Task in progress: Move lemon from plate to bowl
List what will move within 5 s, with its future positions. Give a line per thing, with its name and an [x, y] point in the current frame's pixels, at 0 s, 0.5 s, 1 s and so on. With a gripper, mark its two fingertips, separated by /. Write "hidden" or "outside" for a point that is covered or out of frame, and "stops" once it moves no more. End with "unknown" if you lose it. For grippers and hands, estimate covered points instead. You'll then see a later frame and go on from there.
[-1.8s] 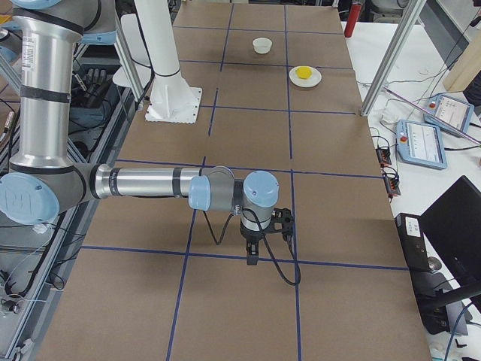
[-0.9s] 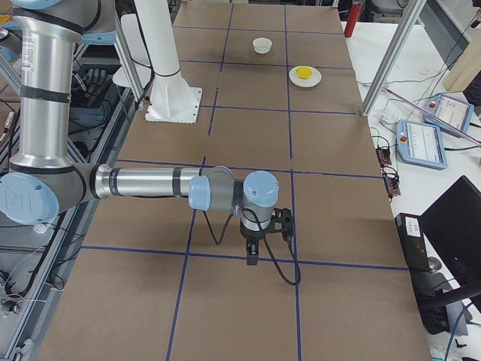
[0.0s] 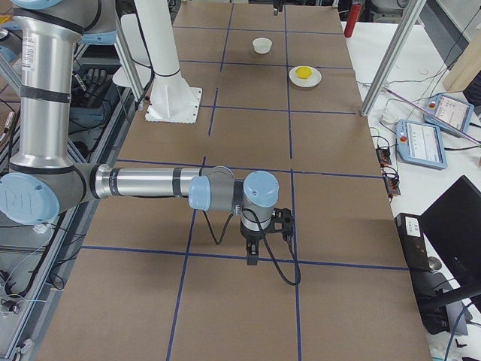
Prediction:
yellow lemon: [304, 72] [304, 72] [304, 72] [304, 72] [304, 72] [305, 71] [305, 70] [289, 50] [280, 47] [271, 44] [262, 41]
right gripper: [276, 15]/[280, 11] [289, 43]/[293, 38] [297, 60]/[300, 54] [302, 70]/[304, 64] [303, 74]/[305, 67] [303, 75]/[305, 68] [302, 75]/[304, 68] [286, 55]/[288, 50] [277, 51]/[279, 45] [268, 47]/[270, 42] [259, 44]/[261, 38]

